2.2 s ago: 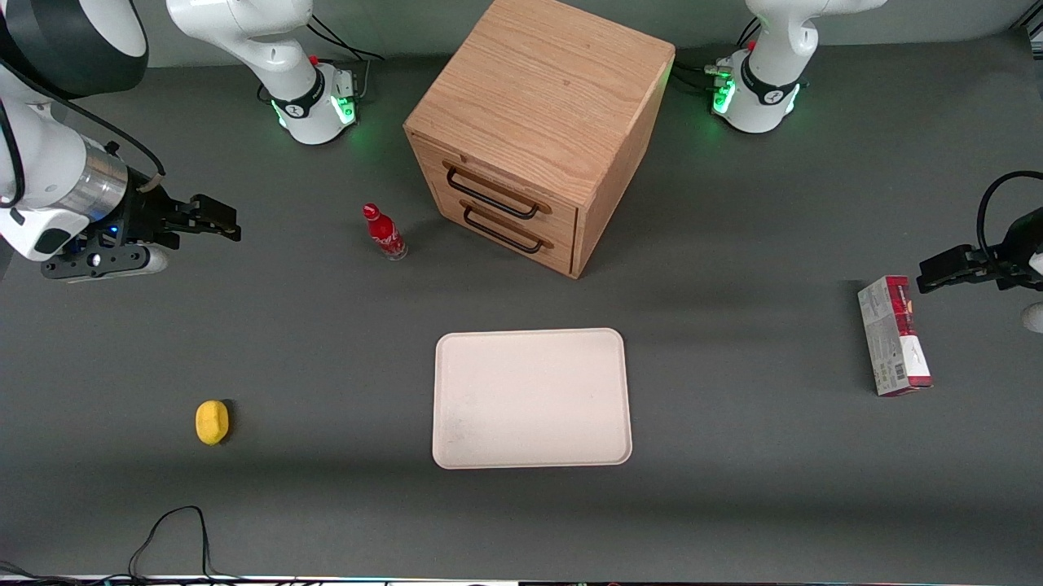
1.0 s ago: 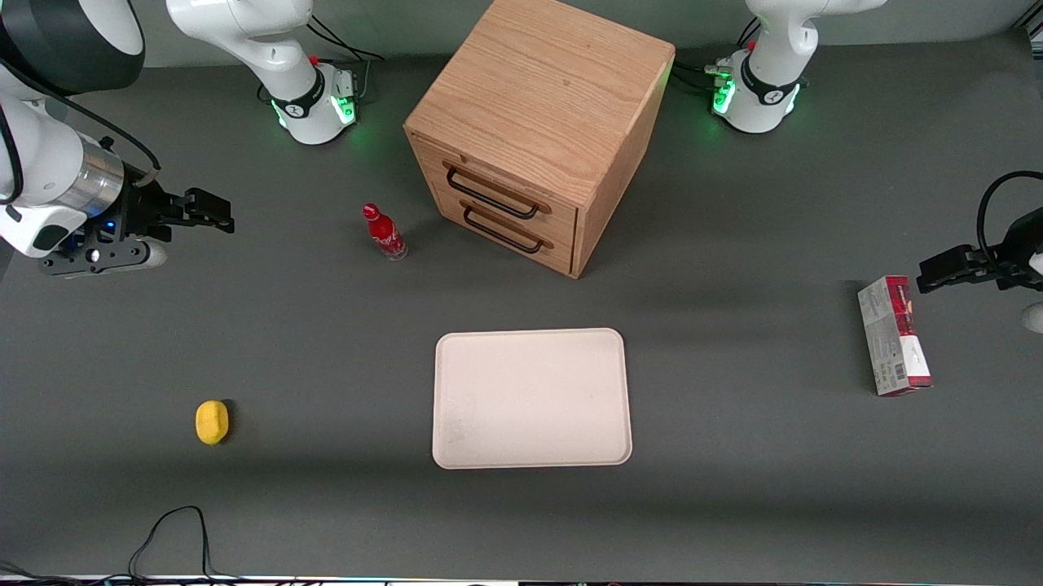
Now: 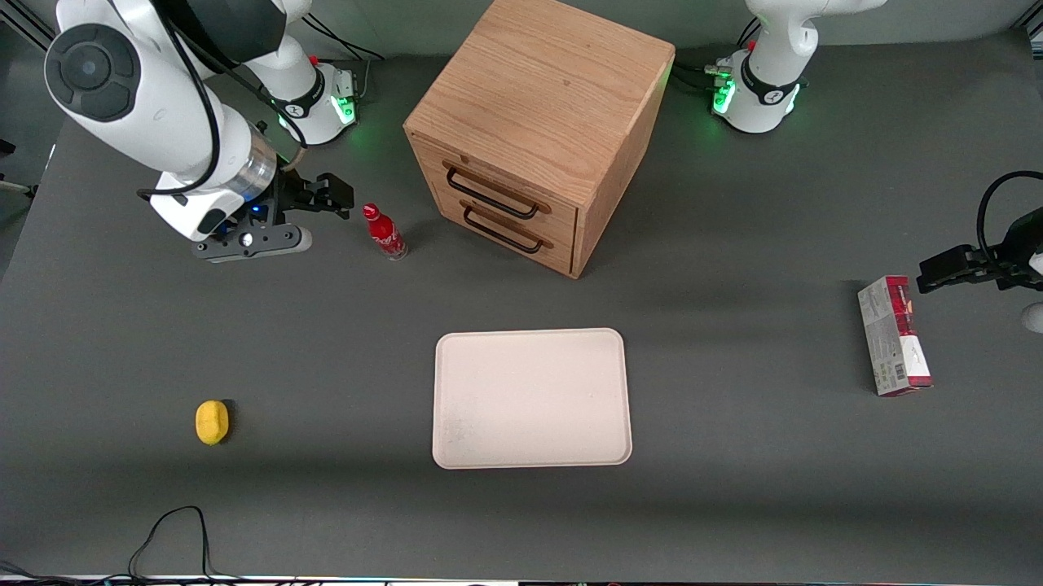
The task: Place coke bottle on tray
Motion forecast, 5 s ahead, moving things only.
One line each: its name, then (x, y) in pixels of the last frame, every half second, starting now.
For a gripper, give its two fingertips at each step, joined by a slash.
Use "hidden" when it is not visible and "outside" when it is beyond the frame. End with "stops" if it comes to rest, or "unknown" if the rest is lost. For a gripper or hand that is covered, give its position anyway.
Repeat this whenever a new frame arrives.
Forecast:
red coke bottle: (385, 233) (385, 233) (385, 233) (385, 233) (385, 233) (386, 233) (390, 233) (385, 238) (358, 258) (331, 277) (346, 316)
gripper: (287, 220)/(345, 212) (289, 207)/(344, 201) (316, 170)/(365, 163) (328, 188)/(373, 182) (343, 215)/(387, 211) (359, 218)/(402, 214) (366, 219)/(397, 215) (374, 219)/(389, 217) (352, 226)/(367, 224) (300, 255)/(318, 255) (290, 315)/(310, 316)

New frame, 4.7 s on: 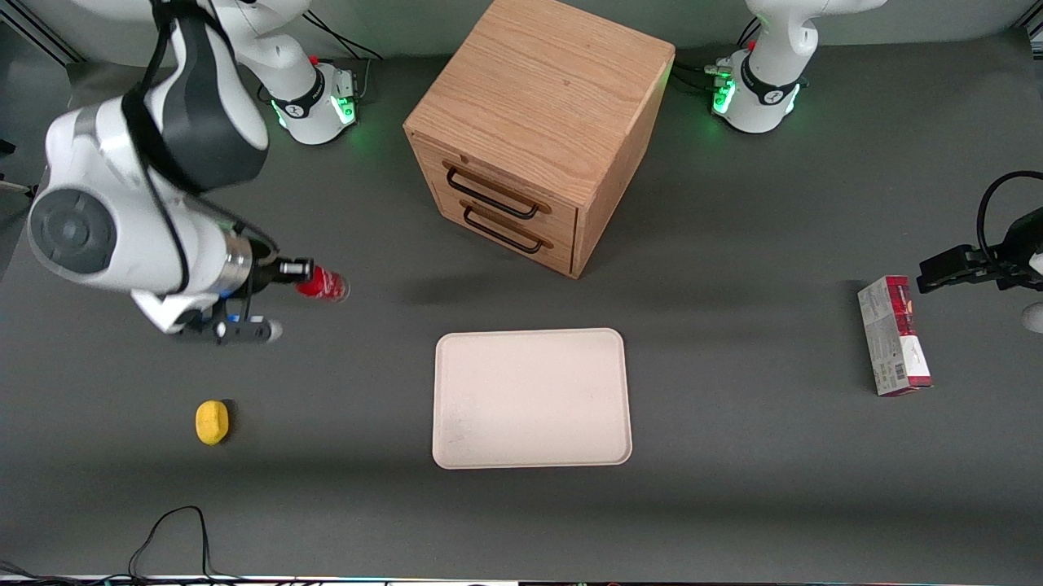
red coke bottle: (321, 283) (359, 333) (398, 383) (433, 424) (447, 428) stops
gripper: (289, 276)/(308, 276) (305, 329)/(324, 329) (378, 387)/(395, 391) (409, 412)/(424, 417) (425, 413)/(440, 419) (418, 413)/(445, 422) (405, 409)/(451, 425) (400, 400)/(446, 417) (319, 364)/(372, 370) (252, 281)/(304, 280) (220, 223)/(272, 218)

